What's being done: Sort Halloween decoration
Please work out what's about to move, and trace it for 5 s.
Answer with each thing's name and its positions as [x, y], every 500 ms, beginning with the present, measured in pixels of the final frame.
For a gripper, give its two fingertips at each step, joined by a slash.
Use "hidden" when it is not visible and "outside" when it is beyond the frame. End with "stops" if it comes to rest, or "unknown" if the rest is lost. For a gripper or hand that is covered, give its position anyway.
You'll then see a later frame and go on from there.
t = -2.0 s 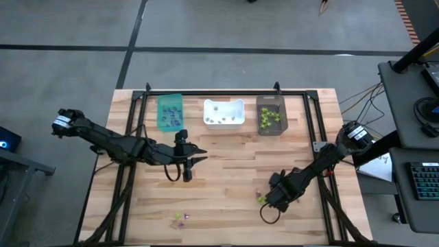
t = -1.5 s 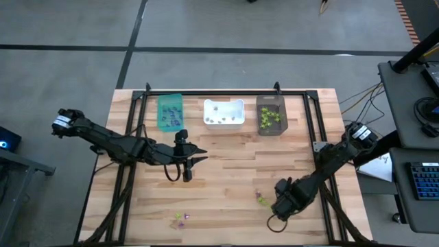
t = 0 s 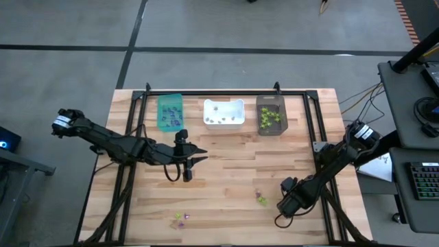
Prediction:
robot's right gripper: [297, 204]/[298, 203] [280, 195]/[280, 194] [245, 158]/[246, 157] [224, 117]/[224, 116] [226, 110]/[227, 109] [233, 114]/[234, 112] [233, 113]/[235, 109] [244, 133]/[246, 129] [259, 169]/[260, 166] [282, 186]/[283, 183] [297, 183]/[299, 178]

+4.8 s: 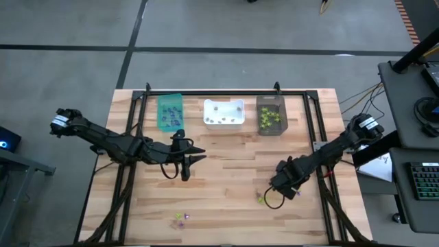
robot's left gripper: [205, 152]/[206, 155] [205, 152]/[206, 155] [206, 152]/[207, 156] [210, 156]/[211, 159] [211, 155]/[211, 159] [211, 155]/[211, 159] [211, 155]/[211, 159] [210, 155]/[211, 159] [203, 153]/[203, 157] [193, 146]/[193, 151] [186, 142]/[186, 147]
robot's right gripper: [296, 183]/[298, 180] [297, 185]/[300, 179] [291, 182]/[295, 176] [291, 178]/[295, 172] [290, 171]/[294, 166] [287, 170]/[290, 165] [288, 168]/[289, 167] [286, 167]/[286, 167] [238, 161]/[238, 161] [195, 132]/[195, 132] [180, 113]/[180, 113]

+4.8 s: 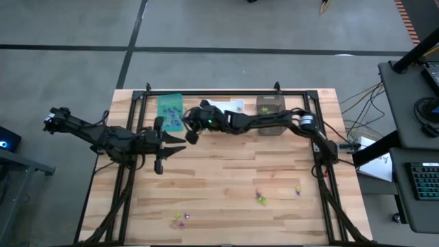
robot's left gripper: [186, 142]/[186, 146] [186, 142]/[186, 146] [186, 141]/[187, 145] [186, 146]/[186, 150] [183, 166]/[182, 171] [193, 179]/[192, 184] [185, 201]/[185, 205] [175, 207]/[174, 211] [178, 212]/[175, 219] stops
robot's right gripper: [184, 119]/[184, 119] [177, 112]/[177, 112] [175, 114]/[176, 113] [178, 123]/[180, 119] [191, 146]/[192, 143] [218, 177]/[218, 174] [232, 189]/[231, 186] [232, 189]/[232, 186] [234, 195]/[233, 192] stops

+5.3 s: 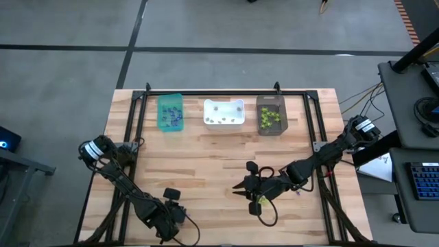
robot's left gripper: [177, 211]/[176, 216] [177, 213]/[177, 213] [177, 204]/[177, 204] [184, 216]/[184, 216] [185, 216]/[185, 216] [184, 209]/[183, 215] [184, 202]/[183, 211] [184, 204]/[183, 209] [183, 204]/[182, 206] [182, 201]/[182, 203] [187, 196]/[186, 197]

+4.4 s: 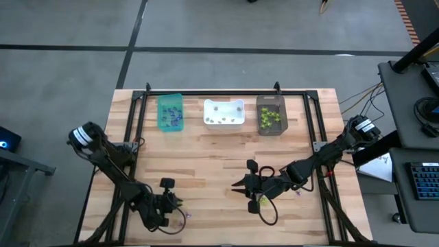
robot's left gripper: [182, 202]/[182, 204] [186, 198]/[185, 199] [184, 193]/[184, 193] stops
robot's right gripper: [232, 189]/[232, 187] [231, 188]/[231, 186] [224, 183]/[224, 181] [206, 182]/[206, 179] [188, 186]/[188, 184] [186, 191]/[187, 185] [187, 194]/[188, 186] [185, 194]/[186, 187] [185, 192]/[186, 190] [186, 191]/[186, 191] [211, 159]/[211, 159]

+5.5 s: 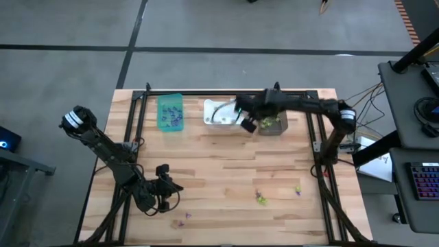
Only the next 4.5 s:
robot's left gripper: [183, 189]/[183, 189] [183, 188]/[183, 188] [184, 186]/[184, 186] [190, 186]/[190, 186] [194, 182]/[194, 182] stops
robot's right gripper: [255, 112]/[255, 112] [273, 114]/[273, 113] [271, 114]/[273, 112] [265, 121]/[267, 119] [263, 164]/[264, 161] [262, 185]/[263, 180] [260, 195]/[261, 189] [259, 194]/[259, 189] stops

